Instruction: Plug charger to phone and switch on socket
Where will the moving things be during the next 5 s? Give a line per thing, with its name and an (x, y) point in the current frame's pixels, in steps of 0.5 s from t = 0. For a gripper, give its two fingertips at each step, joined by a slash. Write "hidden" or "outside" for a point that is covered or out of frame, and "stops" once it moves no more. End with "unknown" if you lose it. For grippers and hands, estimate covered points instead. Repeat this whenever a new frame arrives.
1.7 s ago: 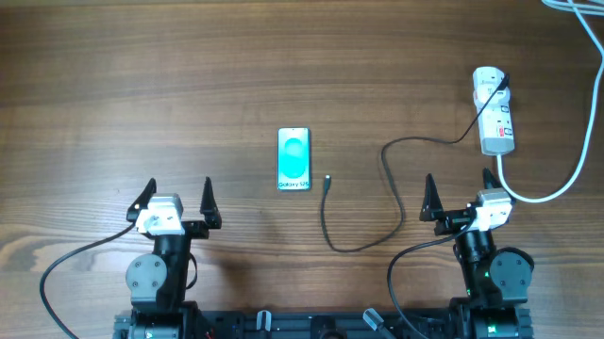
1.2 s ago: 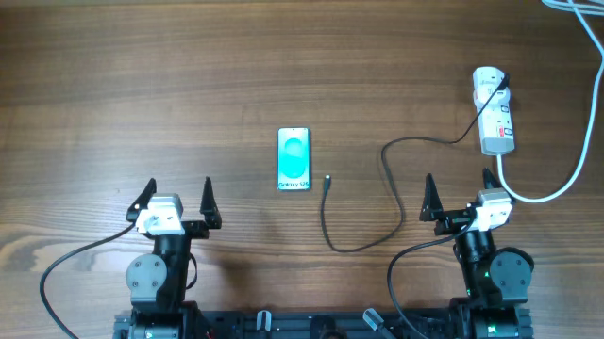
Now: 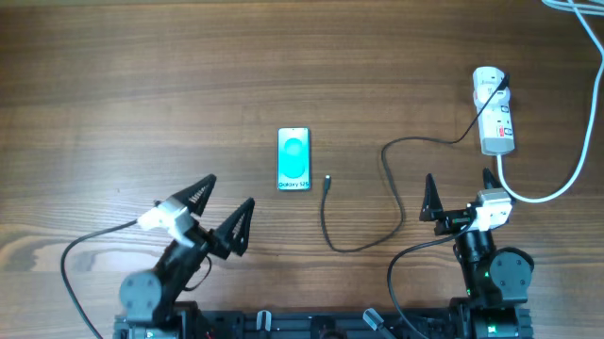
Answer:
phone with turquoise screen: (293, 159) (293, 159) (293, 159) (293, 159) (293, 159) (293, 159) (293, 159) (293, 159) (293, 159) (301, 152) (308, 145)
robot's left gripper: (214, 176)/(250, 198) (167, 158)/(215, 186) (228, 146)/(261, 148) (259, 152)/(310, 149) (277, 143)/(323, 141) (274, 153)/(317, 146) (272, 155)/(314, 150) (274, 160)/(315, 157) (277, 160)/(312, 158) (279, 161)/(308, 159) (288, 154)/(317, 148)

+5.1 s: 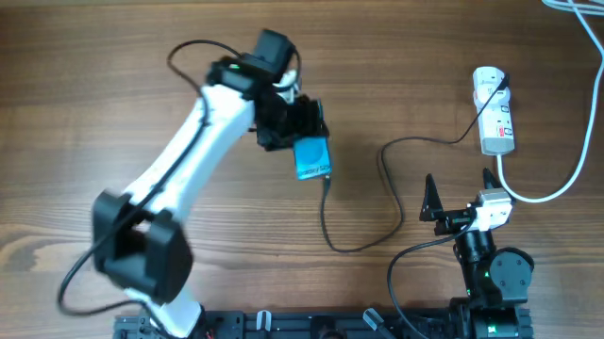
phone with turquoise screen: (310, 143) (306, 127) (301, 111) (298, 98) (296, 97) (295, 96) (295, 96) (295, 96) (294, 106) (291, 119) (284, 144)
robot's left gripper: (296, 144)/(324, 135) (311, 121)/(317, 96) (312, 127)/(317, 89) (294, 111)/(295, 70) (294, 111)/(295, 70) (294, 111)/(295, 70) (294, 111)/(295, 70) (294, 111)/(295, 70) (290, 109)/(296, 74) (274, 126)/(300, 107) (268, 146)/(297, 137)

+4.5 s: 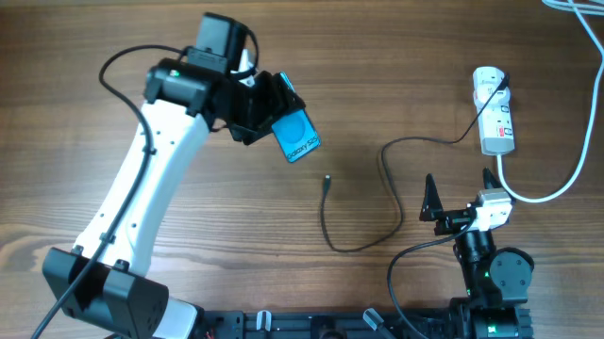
phone with turquoise screen: (291, 119) (284, 144) (283, 153) (287, 152) (286, 159) (284, 163) (284, 164) stops
robot's left gripper: (274, 126)/(300, 107) (268, 146)/(297, 137) (270, 152)/(298, 150) (275, 153)/(303, 152) (274, 158)/(301, 157) (272, 164)/(299, 163) (270, 163)/(300, 162) (264, 161)/(306, 160) (243, 118)/(292, 104) (119, 171)/(155, 124) (89, 192)/(119, 140)

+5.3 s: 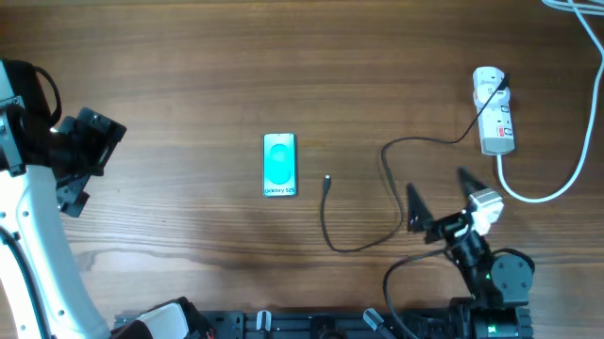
robot's left gripper: (87, 193)/(118, 141) (87, 193)/(117, 141) (87, 194)/(117, 141) (87, 194)/(117, 141) (87, 193)/(117, 141) (87, 193)/(117, 141) (89, 193)/(119, 140) (98, 196)/(128, 144) (110, 183)/(146, 136) (111, 182)/(148, 136) (141, 162)/(184, 126)
robot's right gripper: (409, 185)/(456, 169) (399, 208)/(416, 180) (394, 170)/(414, 161) (388, 166)/(396, 147) (412, 118)/(449, 129) (352, 154)/(402, 147) (331, 136)/(381, 141) (317, 138)/(365, 142) (315, 138)/(363, 142) (319, 155)/(365, 161) (319, 161)/(364, 166)

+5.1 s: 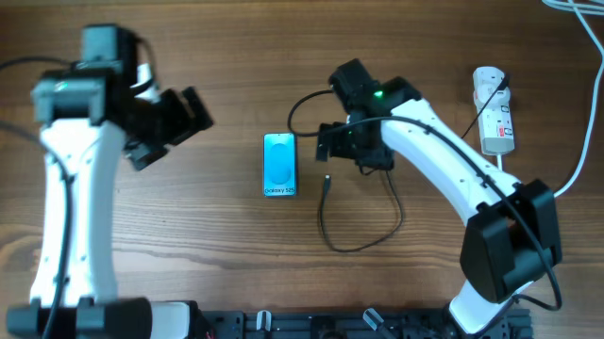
phone with turquoise screen: (279, 165) (279, 165) (279, 165) (279, 165) (279, 165) (279, 165) (279, 165) (279, 165) (279, 165) (277, 172) (289, 156)
robot's left gripper: (163, 153)/(208, 123) (243, 140)/(287, 128) (256, 154)/(299, 151) (258, 162)/(299, 159) (257, 161)/(299, 158) (255, 165)/(296, 162) (259, 162)/(300, 158) (259, 161)/(301, 157) (260, 163)/(296, 161) (263, 168)/(292, 166) (285, 154)/(312, 143)
robot's right gripper: (323, 157)/(368, 163) (365, 143)/(409, 156) (364, 144)/(409, 155) (364, 144)/(409, 155) (364, 144)/(409, 155) (364, 144)/(409, 155) (364, 143)/(408, 154) (364, 143)/(408, 154) (364, 143)/(408, 154) (364, 144)/(408, 155) (360, 156)/(406, 164)

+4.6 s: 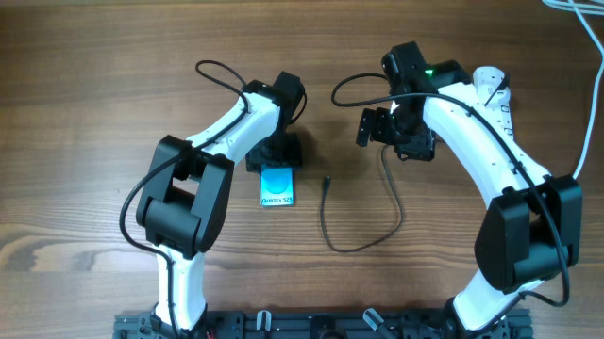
phone with turquoise screen: (277, 174) (293, 152) (292, 130) (292, 108) (303, 105) (322, 113) (322, 113) (322, 113) hidden hidden hidden
robot's left gripper: (263, 172)/(292, 170) (282, 152)/(308, 138) (277, 128)/(291, 102) (278, 108)/(279, 76) (317, 123)/(323, 92) stops
robot's right gripper: (364, 144)/(408, 155) (357, 157)/(402, 164) (326, 167)/(366, 168) (327, 179)/(363, 173) (374, 163)/(423, 163) (370, 157)/(423, 164) (316, 150)/(372, 150) (304, 127)/(355, 127) (306, 120)/(338, 121) (314, 114)/(340, 115) (318, 117)/(336, 117)

